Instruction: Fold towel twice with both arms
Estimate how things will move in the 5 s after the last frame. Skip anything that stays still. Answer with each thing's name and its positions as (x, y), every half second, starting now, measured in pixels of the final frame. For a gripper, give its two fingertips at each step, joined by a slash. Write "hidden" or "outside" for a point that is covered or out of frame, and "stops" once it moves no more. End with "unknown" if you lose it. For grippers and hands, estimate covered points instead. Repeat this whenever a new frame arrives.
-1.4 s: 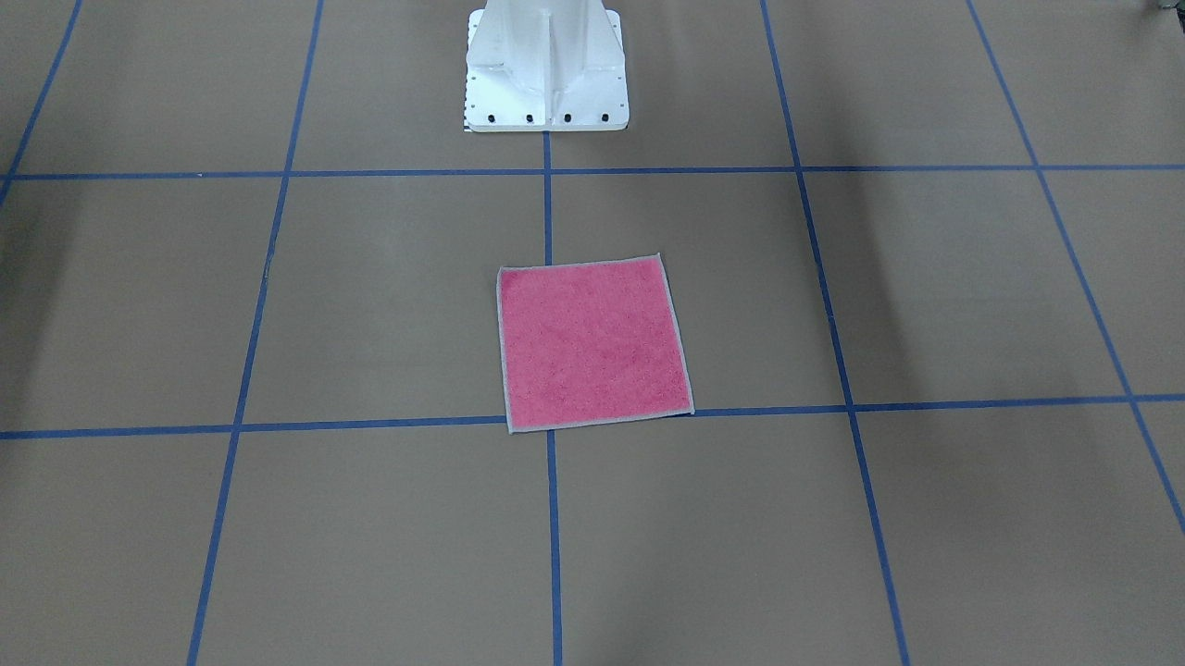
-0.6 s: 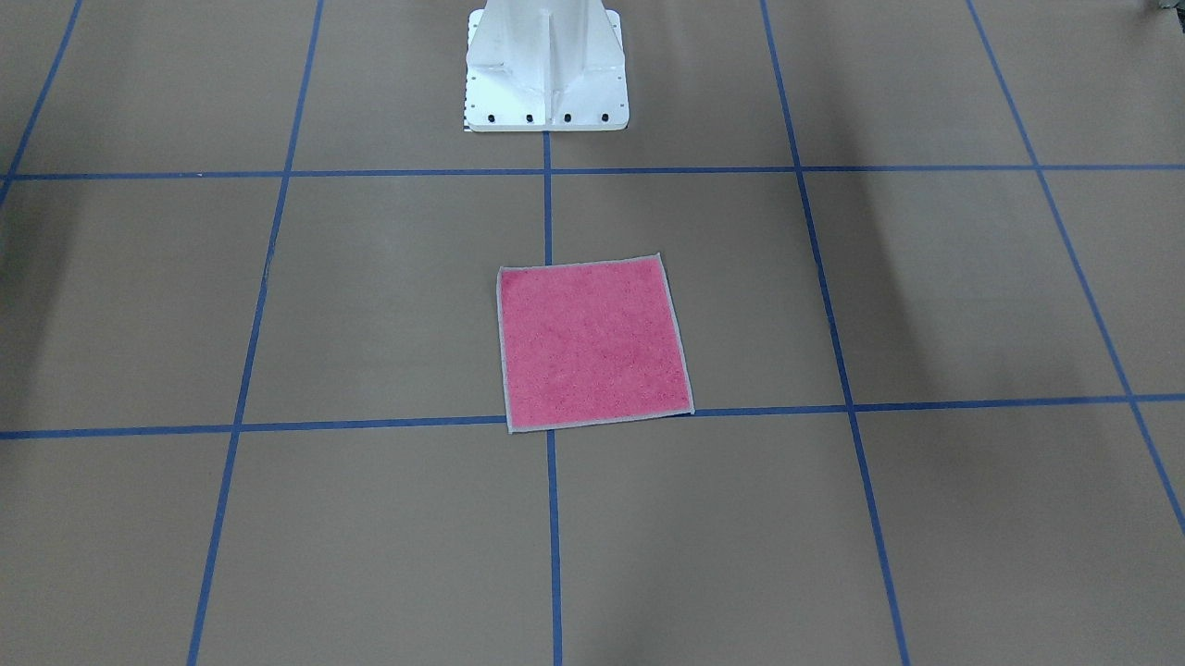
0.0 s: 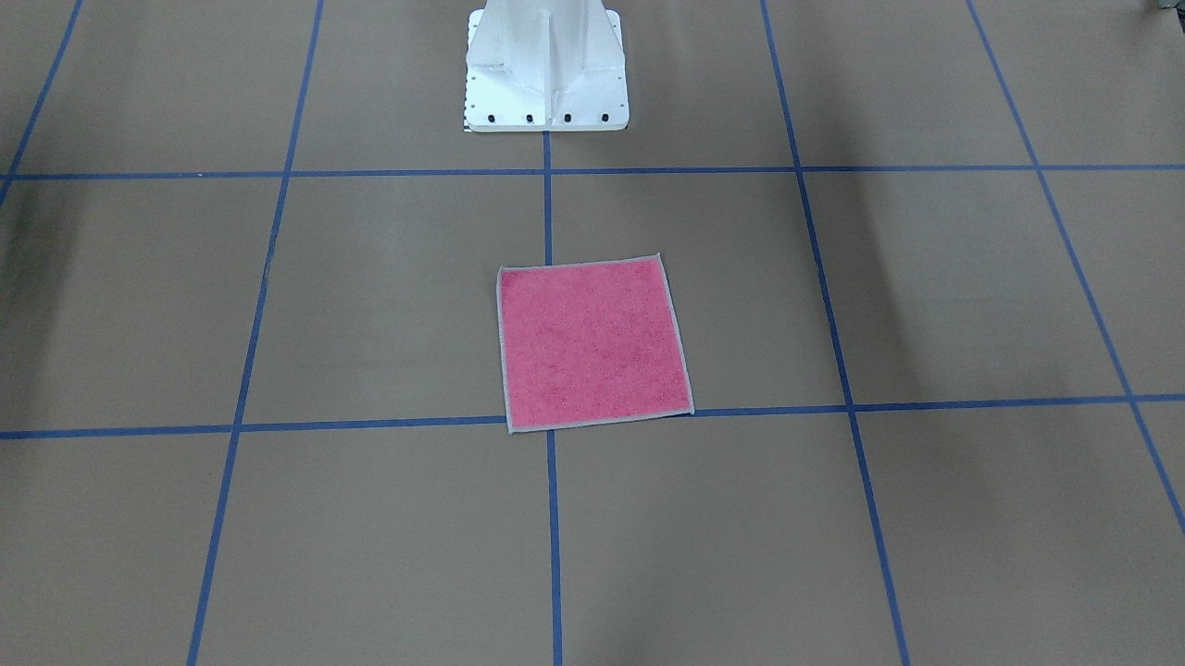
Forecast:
robot's left gripper: outside outside (1178, 222)/(1124, 210) (981, 245)/(932, 240) (784, 242)/(737, 252) (708, 228)/(666, 250) (695, 224)/(654, 247) (692, 229)/(651, 253) stops
robot's right gripper: outside outside (2, 317)/outside (178, 320)/(116, 324) (352, 297)/(296, 291) (462, 273)/(414, 257) (497, 274)/(456, 254) (519, 290)/(480, 267) (516, 287)/(488, 270) (510, 281)/(496, 273) (508, 279)/(493, 271)

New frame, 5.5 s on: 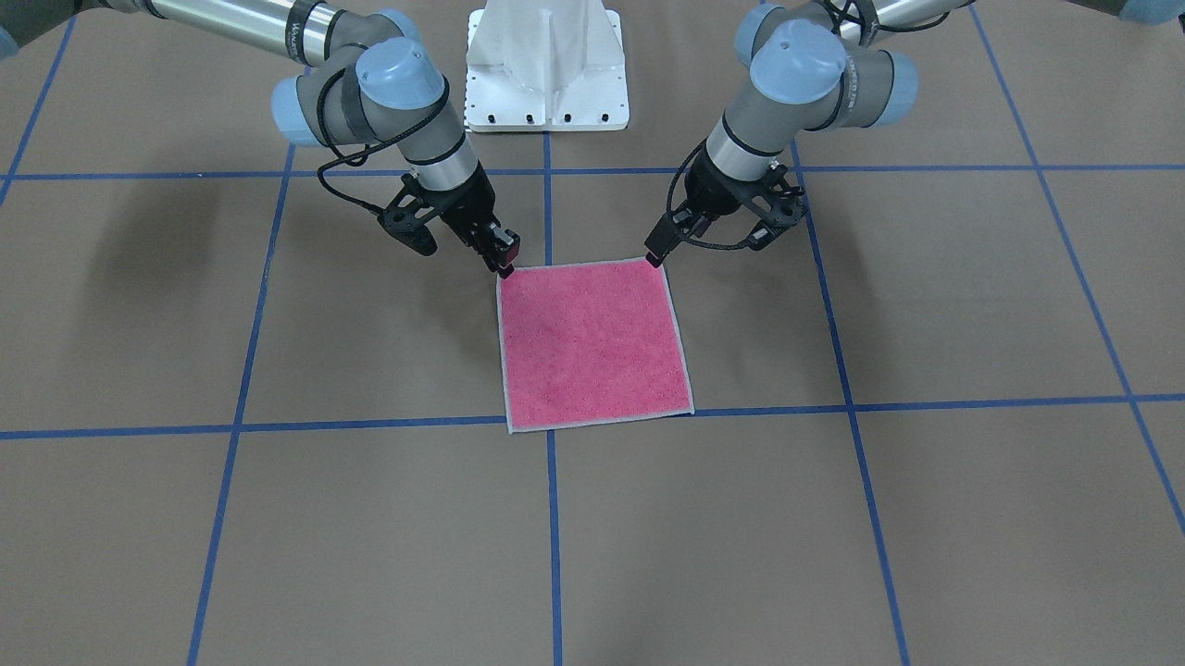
pink and grey towel: (591, 344) (591, 344) (590, 344) (590, 343) (589, 343) (589, 342) (589, 342) (588, 341) (584, 337) (577, 325) (570, 314)
robot's left gripper: (693, 236)/(653, 263) (690, 234)/(650, 261) (677, 231)/(640, 257) (670, 241)/(642, 261) (669, 247)/(646, 264) (667, 252)/(649, 265) (665, 253)/(648, 266) (659, 258)/(650, 264) (649, 257)/(649, 257) (643, 247)/(643, 247) (637, 237)/(637, 237)
robot's right gripper: (510, 276)/(497, 269) (498, 272)/(498, 272) (502, 265)/(502, 265) (501, 265)/(501, 265) (499, 266)/(499, 266) (497, 266)/(497, 266) (496, 267)/(496, 267) (494, 268)/(494, 268) (491, 263)/(491, 263) (486, 250)/(486, 250) (484, 233)/(484, 233)

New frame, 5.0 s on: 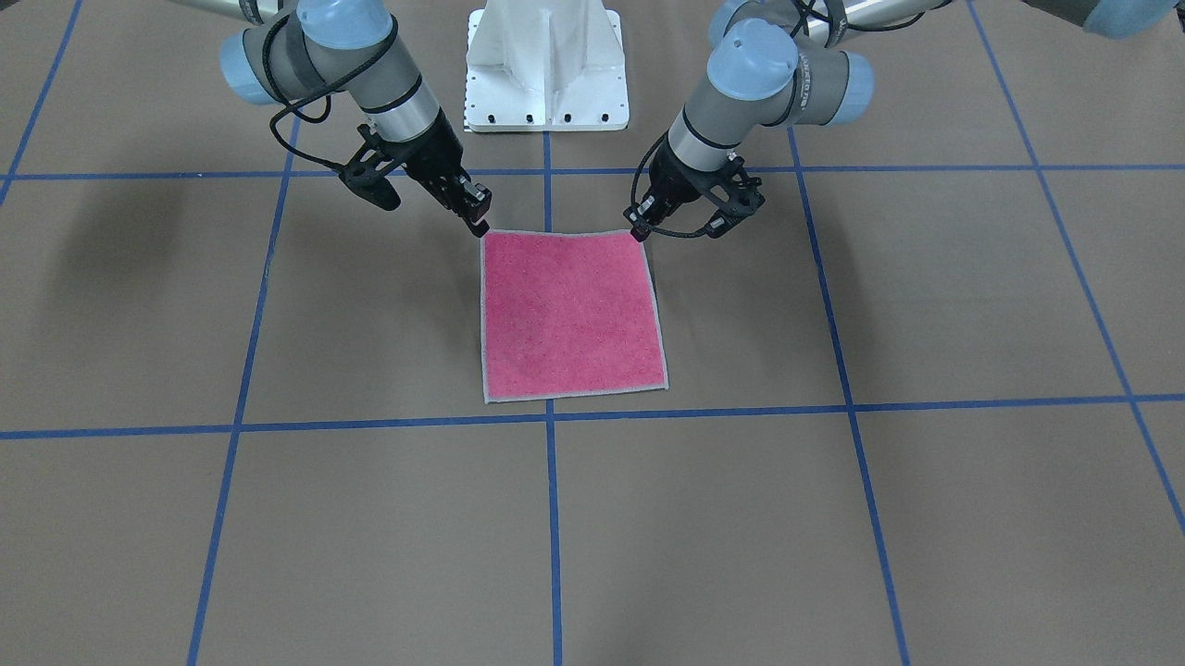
pink and grey towel: (570, 314) (559, 304) (550, 294) (545, 289) (546, 296) (545, 307) (544, 318) (545, 322) stops
robot's left gripper: (637, 238)/(637, 238) (633, 232)/(633, 232) (629, 227)/(629, 227) (623, 222)/(623, 222) (628, 240)/(628, 240) (627, 276)/(627, 276) (623, 299)/(623, 299) (631, 318)/(631, 318) (634, 324)/(634, 324) (630, 342)/(630, 343) (645, 348)/(627, 364)
robot's right gripper: (484, 233)/(484, 233) (482, 226)/(482, 226) (468, 204)/(468, 204) (471, 200)/(471, 200) (470, 236)/(470, 236) (462, 270)/(462, 270) (461, 291)/(461, 291) (460, 302)/(460, 302) (461, 312)/(461, 312) (461, 326)/(461, 326) (471, 356)/(454, 339)

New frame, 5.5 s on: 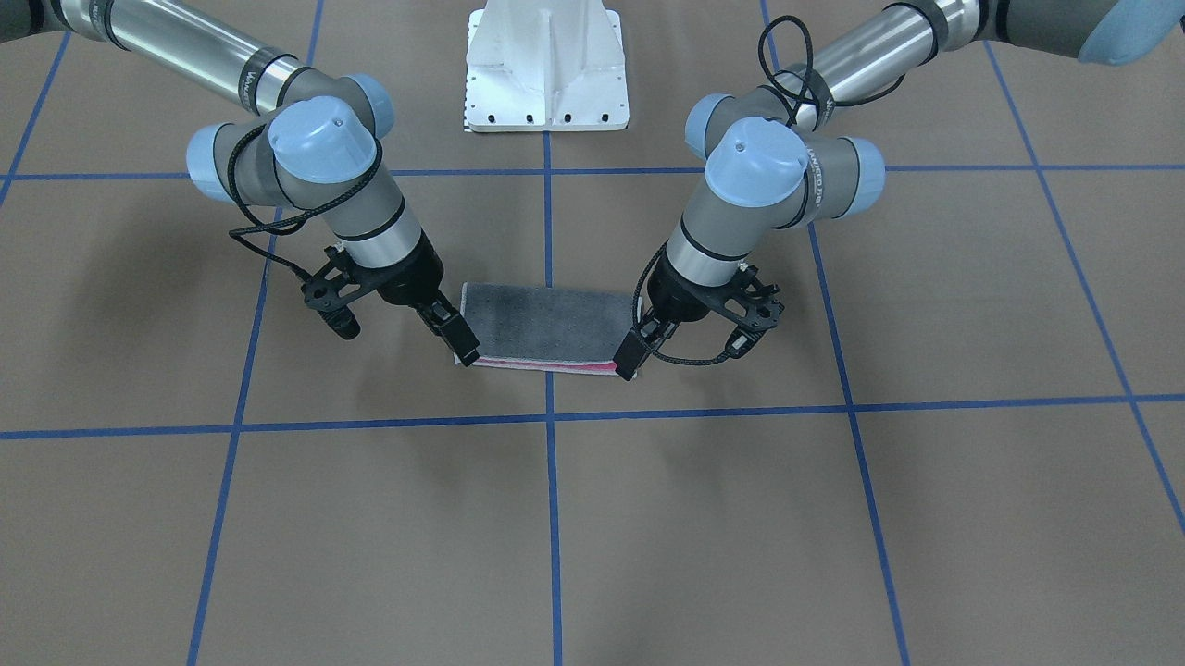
pink and grey towel: (548, 329) (548, 329) (548, 329) (548, 329) (548, 329) (548, 329) (553, 346) (558, 364) (564, 382) (577, 406) (585, 422)
robot's left gripper: (661, 336)/(623, 374) (638, 310)/(601, 347) (642, 303)/(606, 339) (638, 287)/(604, 321) (630, 284)/(601, 313) (624, 297)/(609, 312) (626, 316)/(625, 317) (634, 365)/(634, 365) (607, 427)/(606, 427) (625, 464)/(623, 466) (635, 462)/(609, 486)
robot's right gripper: (472, 362)/(437, 325) (477, 353)/(441, 317) (495, 325)/(458, 293) (495, 319)/(458, 287) (493, 322)/(456, 290) (492, 322)/(455, 290) (492, 321)/(455, 288) (491, 310)/(454, 278) stops

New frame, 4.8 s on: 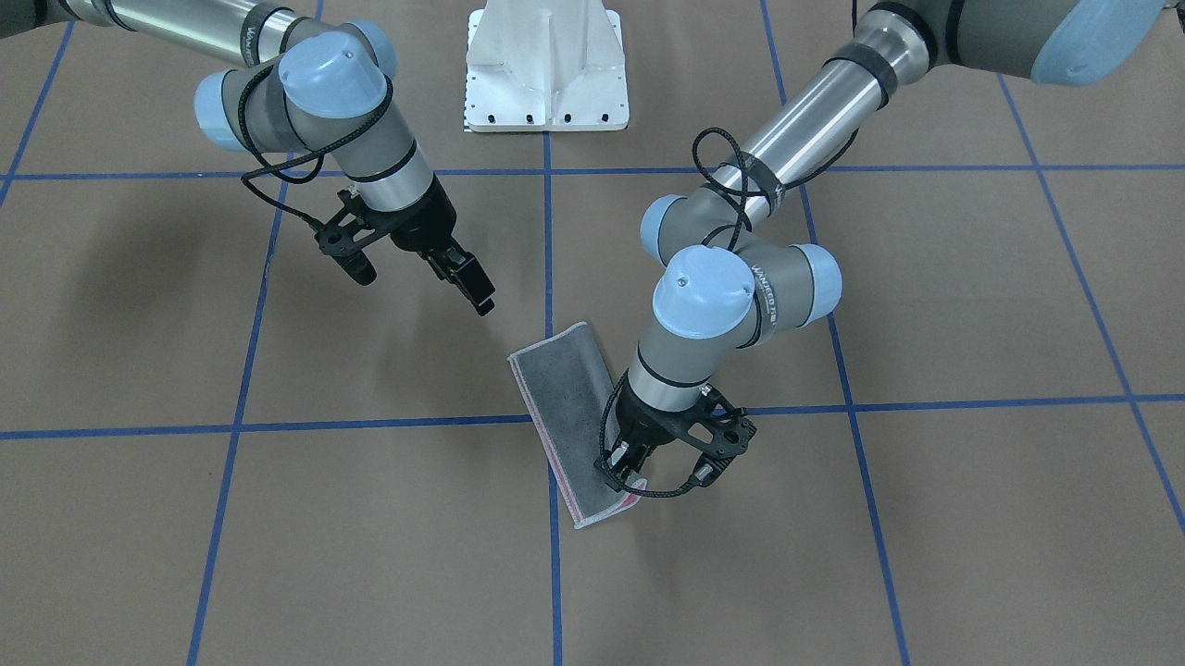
pink and grey towel: (585, 422) (585, 422) (585, 423) (585, 424) (585, 424) (585, 424) (585, 423) (583, 402) (583, 372) (587, 322) (592, 313)
robot's left gripper: (628, 471)/(616, 483) (664, 418)/(621, 459) (623, 344)/(588, 386) (591, 312)/(561, 348) (594, 310)/(567, 343) (595, 314)/(569, 344) (585, 328)/(575, 339) (573, 324)/(573, 324) (574, 271)/(574, 271) (588, 227)/(588, 228) (596, 219)/(596, 220)
robot's right gripper: (487, 311)/(450, 278) (482, 314)/(445, 280) (479, 313)/(442, 279) (452, 327)/(414, 291) (426, 341)/(387, 305) stops

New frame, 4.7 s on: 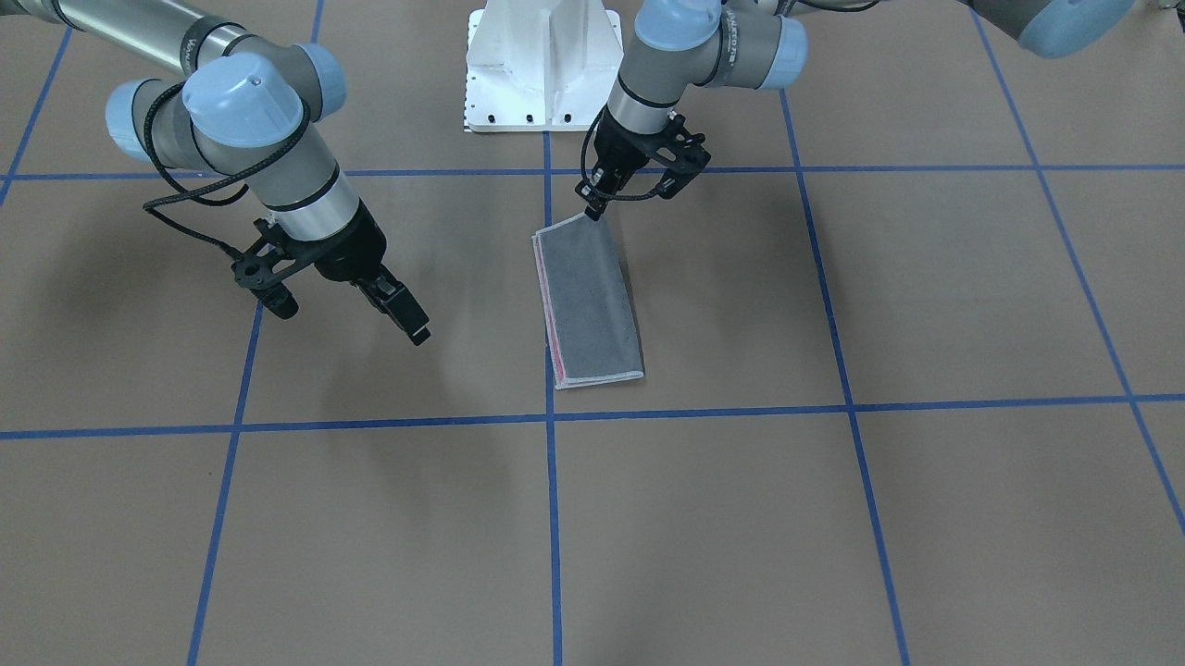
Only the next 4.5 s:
pink and grey towel: (589, 303) (593, 319) (598, 335) (600, 351) (603, 366) (605, 378) stops
robot's left gripper: (593, 217)/(592, 217) (600, 234)/(600, 235) (594, 282)/(593, 282) (608, 340)/(607, 341) (608, 386)/(607, 386) (611, 406)/(610, 407) (611, 429)/(594, 447) (633, 425)/(593, 472) (677, 359)/(640, 401) (701, 332)/(666, 371)
robot's right gripper: (423, 340)/(384, 305) (421, 342)/(383, 306) (420, 342)/(381, 306) (422, 340)/(384, 304) (423, 338)/(385, 302) (426, 337)/(388, 302) (429, 335)/(391, 300) (445, 331)/(406, 297) (521, 338)/(477, 307) (585, 364)/(543, 333)

